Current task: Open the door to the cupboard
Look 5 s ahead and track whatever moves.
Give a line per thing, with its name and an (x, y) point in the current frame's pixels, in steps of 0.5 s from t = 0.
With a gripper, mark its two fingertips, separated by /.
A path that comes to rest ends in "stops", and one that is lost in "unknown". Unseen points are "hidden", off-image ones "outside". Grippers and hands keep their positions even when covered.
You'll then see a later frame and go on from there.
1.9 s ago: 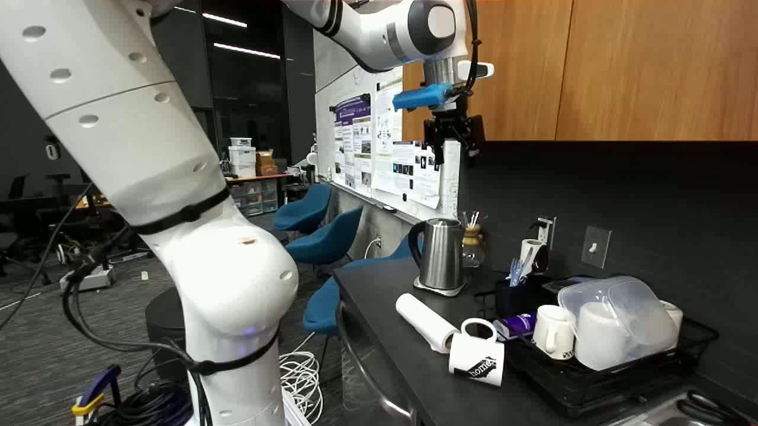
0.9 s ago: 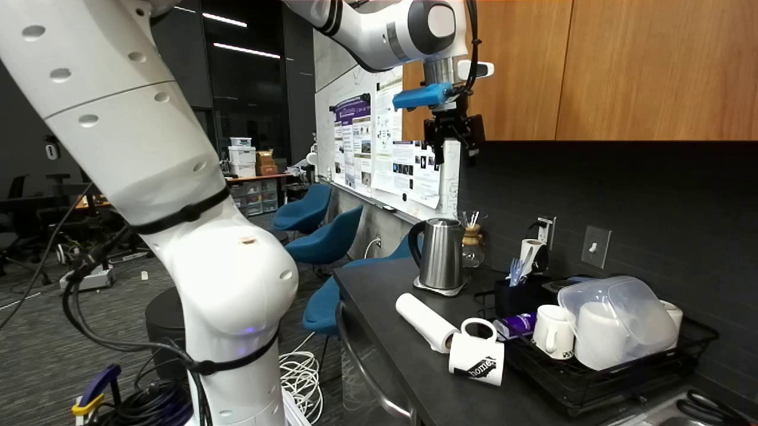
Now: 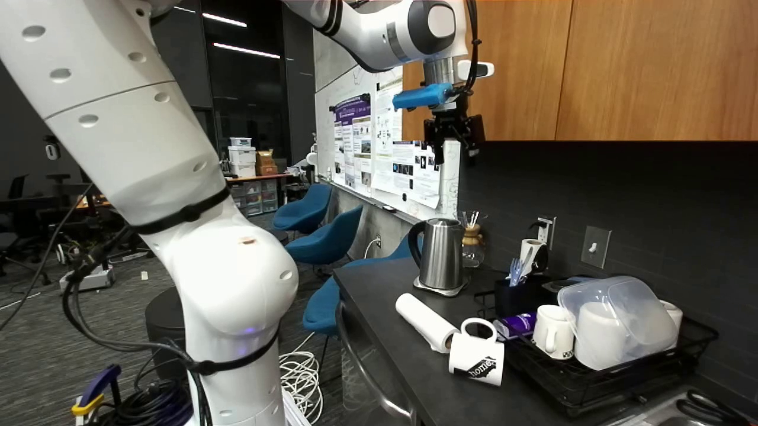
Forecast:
gripper: (470, 169)/(441, 166) (471, 168)/(442, 165) (466, 149)/(441, 142) (466, 138)/(443, 130) (449, 135)/(426, 130) (414, 129)/(396, 123) (427, 127)/(415, 122) (439, 124)/(428, 118) (452, 110)/(440, 107) (458, 128)/(444, 127) (464, 128)/(448, 130)

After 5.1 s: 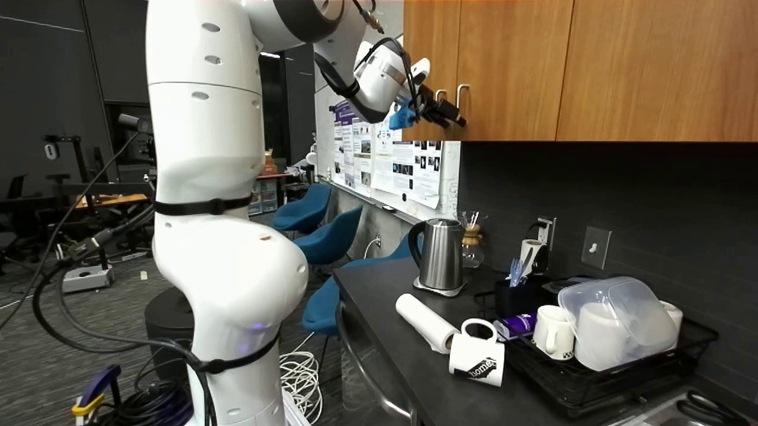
gripper: (465, 124)/(449, 126) (445, 133)/(433, 131) (434, 136)/(426, 136) (437, 105)/(432, 108) (450, 86)/(443, 90) (465, 110)/(460, 113) (464, 117)/(460, 119) (468, 112)/(463, 113) stops

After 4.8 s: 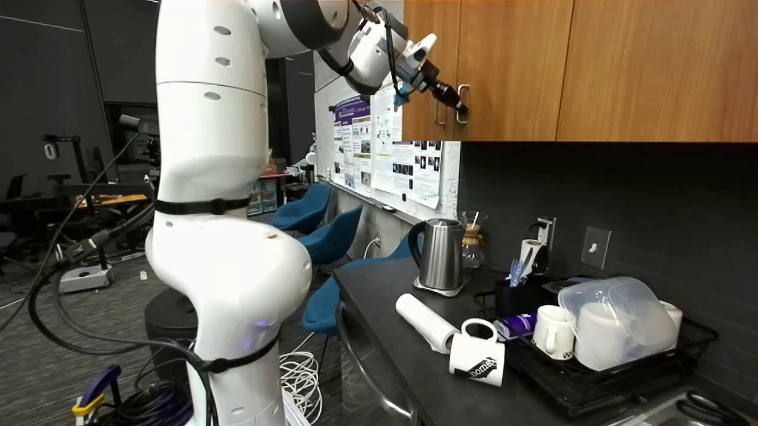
wooden cupboard door: (510, 69) (510, 69) (507, 69) (502, 69) (497, 69) (491, 69) (485, 69) (483, 69) (486, 69) (494, 69) (508, 69)
gripper: (467, 112)/(466, 112) (465, 114)/(463, 114) (462, 114)/(460, 114) (452, 113)/(450, 113) (446, 113)/(444, 113) (439, 112)/(437, 112) (429, 110)/(428, 110) (419, 121)/(417, 119) (395, 169)/(396, 162) (382, 184)/(386, 173) (368, 206)/(377, 195)

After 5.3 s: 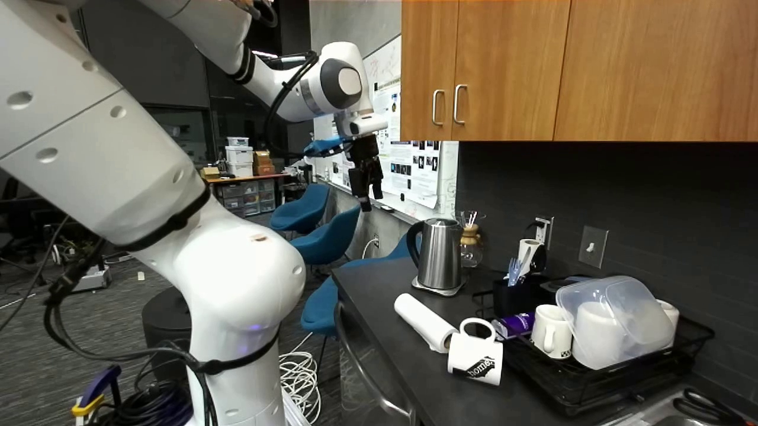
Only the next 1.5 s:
gripper: (368, 212)/(379, 200) (381, 217)/(390, 205) (387, 224)/(394, 212) (385, 224)/(392, 212)

